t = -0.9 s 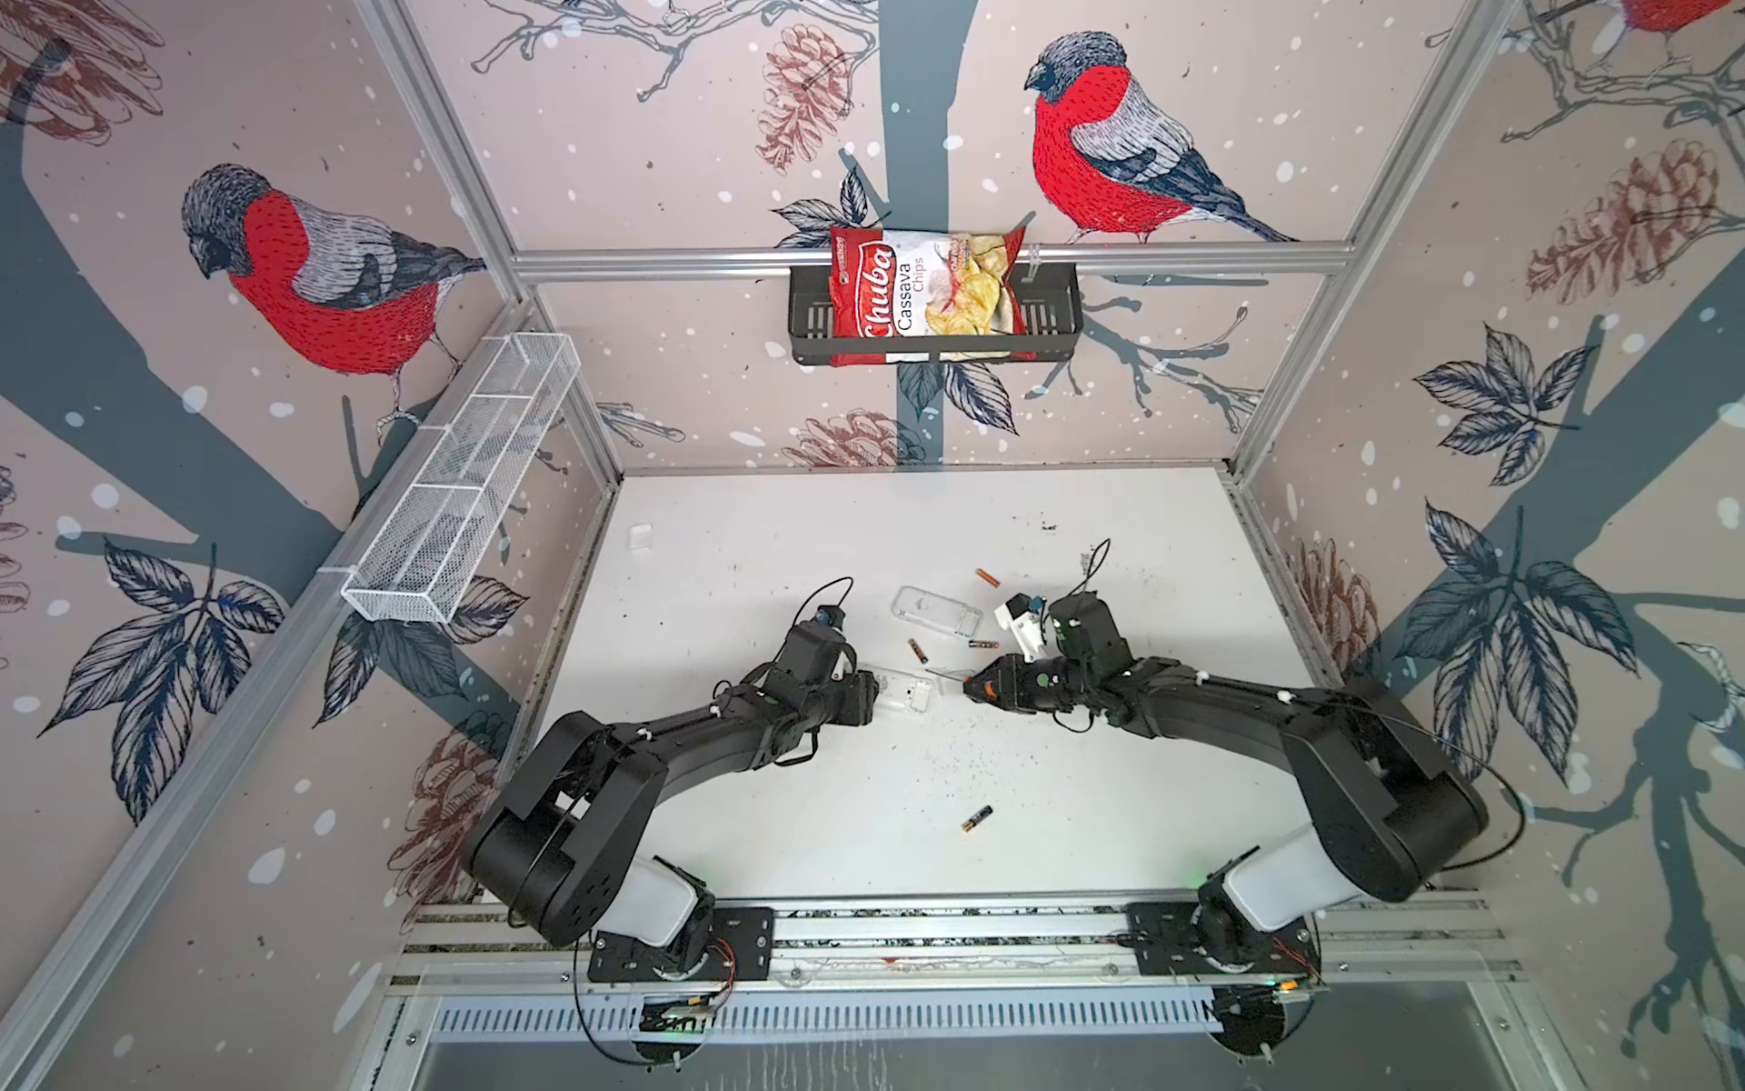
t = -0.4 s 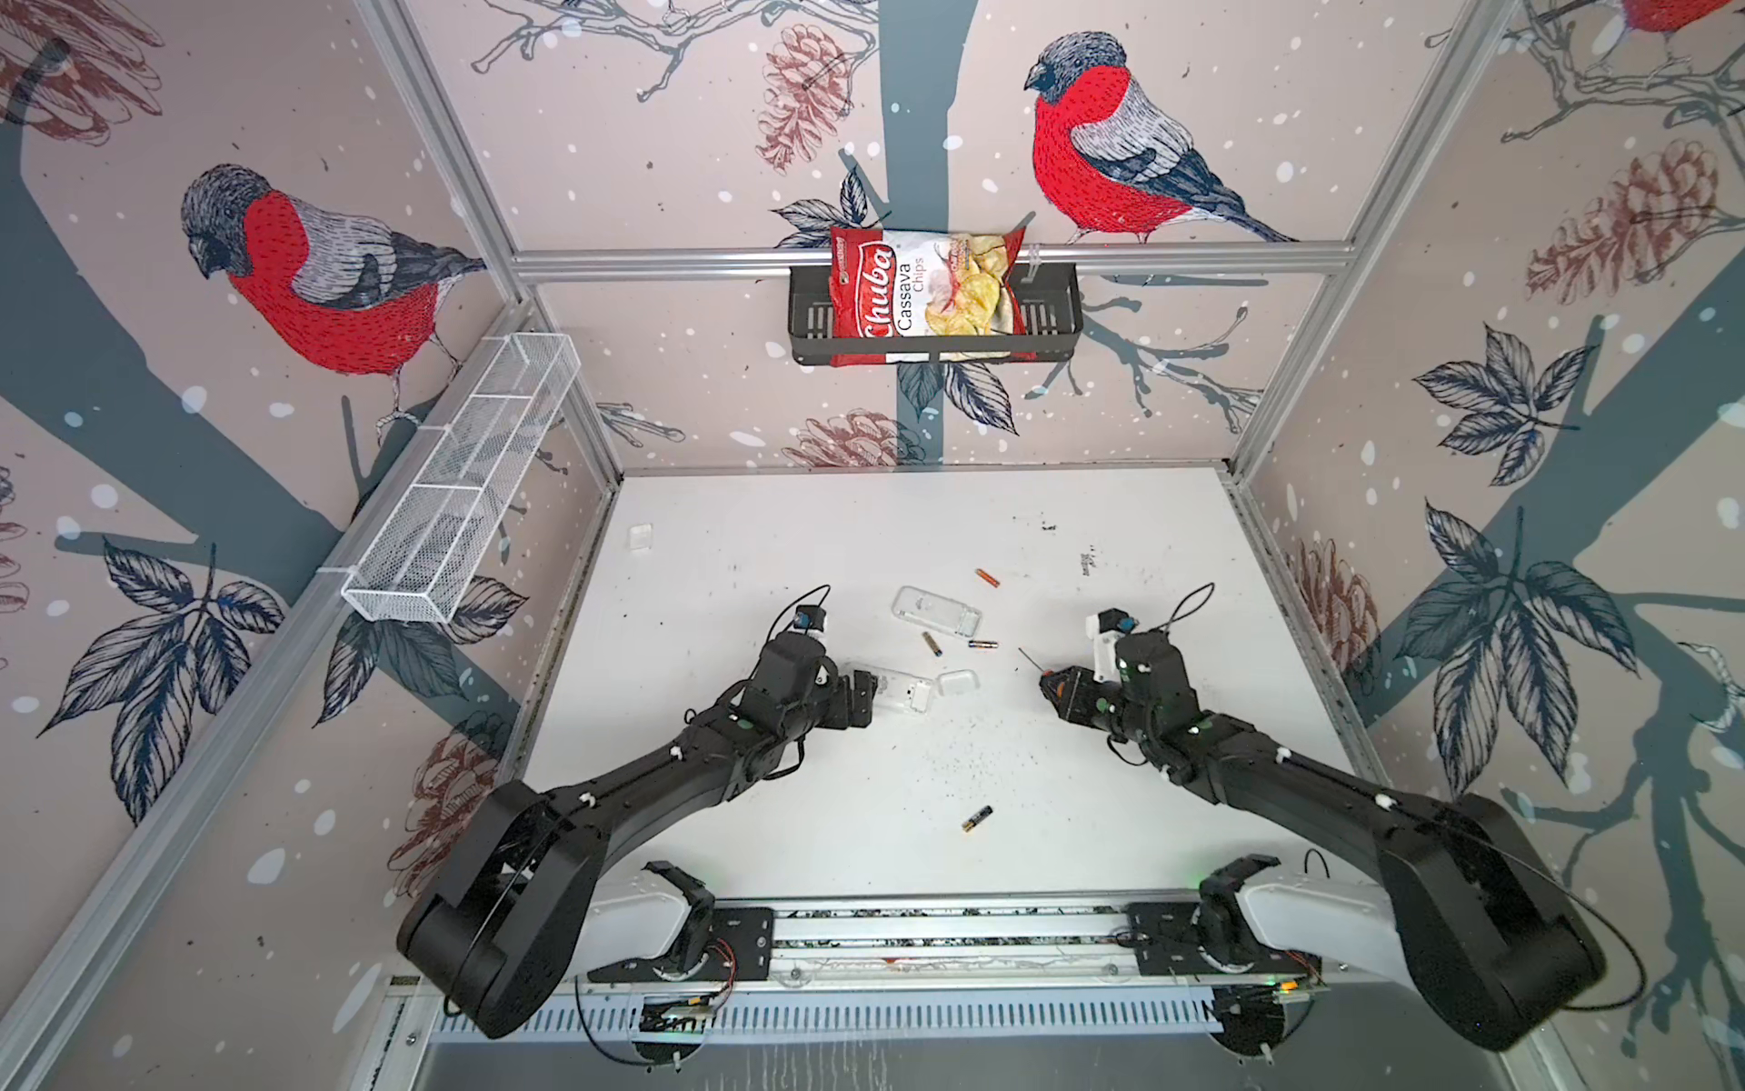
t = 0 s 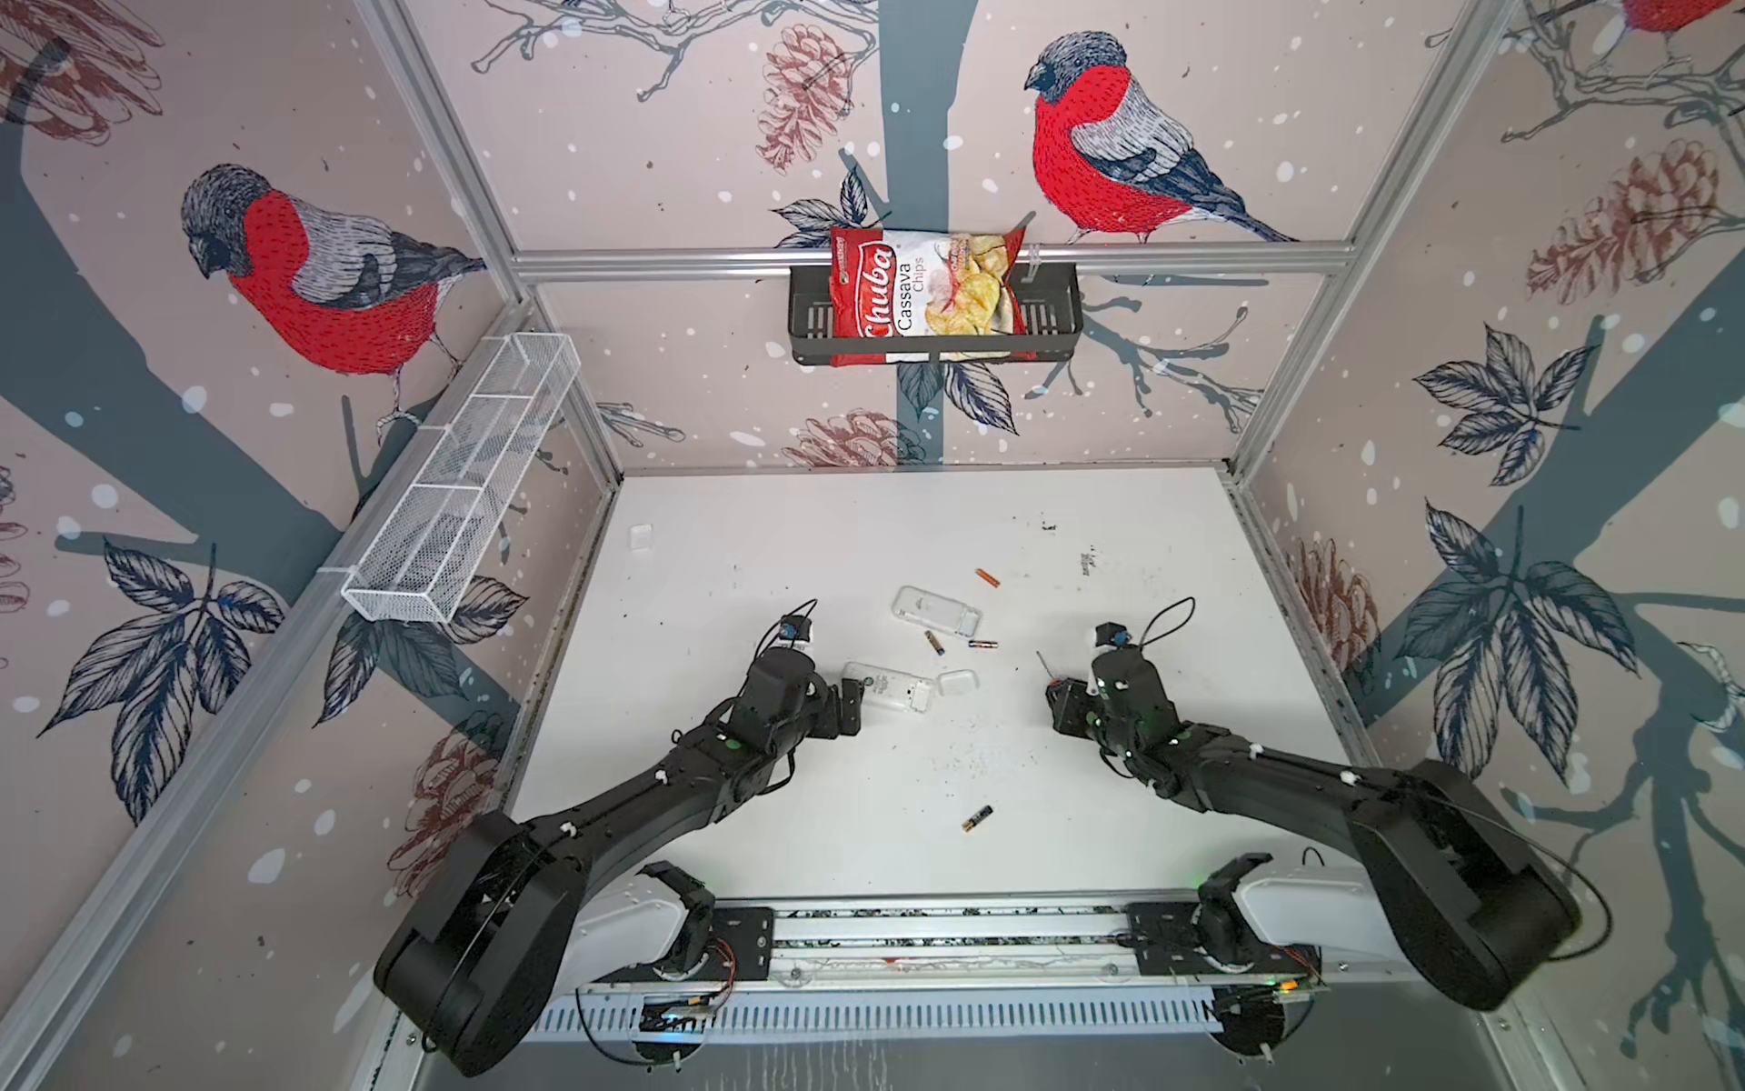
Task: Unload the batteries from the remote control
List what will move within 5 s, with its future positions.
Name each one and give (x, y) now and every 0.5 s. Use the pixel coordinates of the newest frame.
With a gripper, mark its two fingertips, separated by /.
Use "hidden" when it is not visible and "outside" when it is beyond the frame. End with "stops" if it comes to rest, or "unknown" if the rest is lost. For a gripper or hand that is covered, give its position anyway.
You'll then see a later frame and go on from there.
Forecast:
robot's left gripper: (800, 682)/(861, 685) (796, 677)/(858, 678) (784, 626)/(848, 621) (719, 588)/(787, 574) (679, 615)/(746, 607) (658, 630)/(725, 615) stops
robot's right gripper: (1047, 690)/(1063, 694) (1034, 686)/(1059, 691) (1067, 628)/(1129, 645) (1154, 635)/(1230, 653) (1179, 623)/(1255, 646) (1167, 618)/(1239, 637) (1157, 599)/(1226, 614) stops

